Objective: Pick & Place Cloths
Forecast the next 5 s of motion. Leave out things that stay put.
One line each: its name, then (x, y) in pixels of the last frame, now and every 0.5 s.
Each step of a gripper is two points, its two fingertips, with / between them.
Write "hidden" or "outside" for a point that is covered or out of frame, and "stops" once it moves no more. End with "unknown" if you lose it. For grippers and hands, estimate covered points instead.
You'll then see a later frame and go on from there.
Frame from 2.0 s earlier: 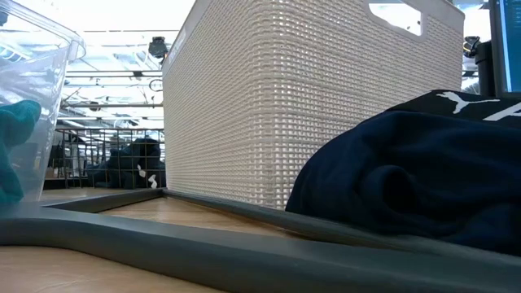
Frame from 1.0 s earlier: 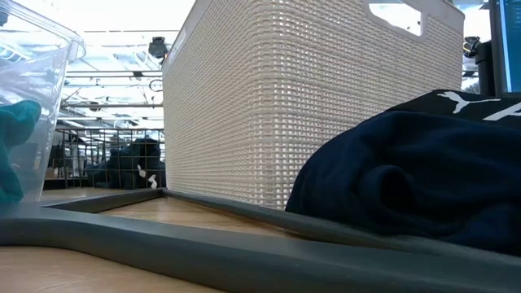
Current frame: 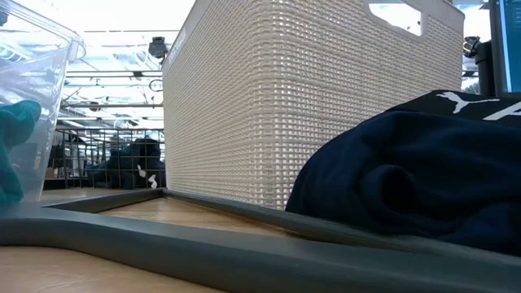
navy Puma underwear: (423, 175) (415, 173) (413, 172) (414, 167) (414, 159) (415, 176) stops
pink cloth: hidden hidden (501, 88) (490, 28) (436, 8) hidden hidden hidden hidden hidden hidden
robot's right gripper: outside outside outside outside outside outside outside outside outside (264, 51)/(265, 53) (275, 94)/(279, 99)

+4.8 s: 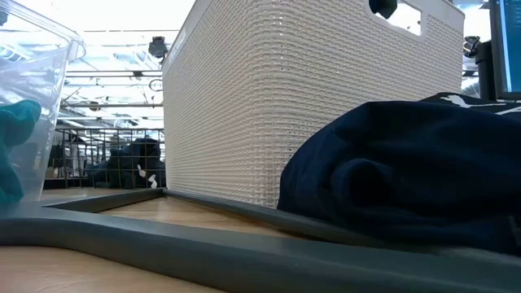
robot's right gripper: (268, 84)/(269, 86) (273, 91)/(280, 100) (253, 27)/(258, 41) outside outside outside outside outside (448, 19)/(451, 76) (448, 113)/(455, 146) (454, 169)/(461, 180)

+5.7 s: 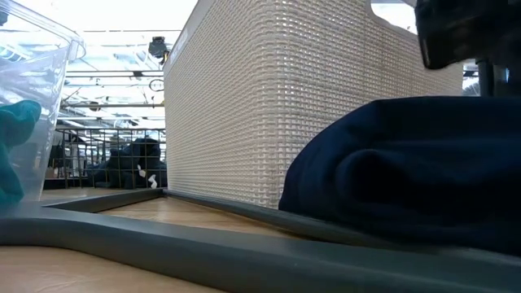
navy Puma underwear: (419, 174) (419, 174) (419, 174) (418, 178) (419, 174) (434, 97) hidden hidden hidden hidden hidden
robot's right gripper: (513, 173)/(512, 175) outside (462, 92)/(465, 141) (462, 194)/(470, 213) (474, 212)/(475, 213) (505, 57)/(503, 61) outside outside outside outside outside

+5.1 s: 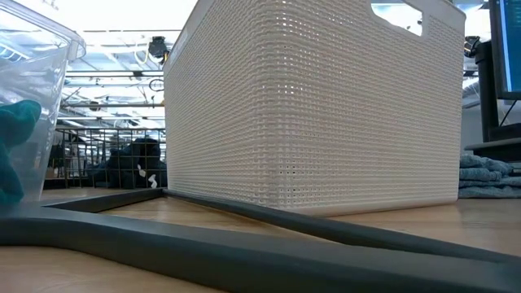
navy Puma underwear: hidden hidden hidden hidden hidden hidden hidden hidden hidden (155, 85) (156, 123)
robot's left gripper: outside outside outside outside outside outside outside outside (162, 28)/(163, 28) (164, 73)/(165, 73) (172, 111)/(173, 111)

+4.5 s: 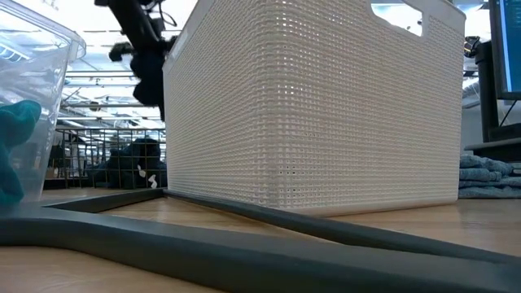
navy Puma underwear: (155, 85) (156, 123) (156, 141) (156, 151) stops
robot's left gripper: (164, 73)/(165, 73) (172, 111)/(173, 111) (171, 126)/(175, 125) (160, 135)/(177, 131) (170, 92)/(185, 82) (181, 17)/outside outside outside outside outside outside
robot's right gripper: outside outside outside outside outside outside outside (390, 28)/(390, 28) (400, 72)/(402, 73) (402, 85)/(414, 89) (401, 110)/(423, 111)

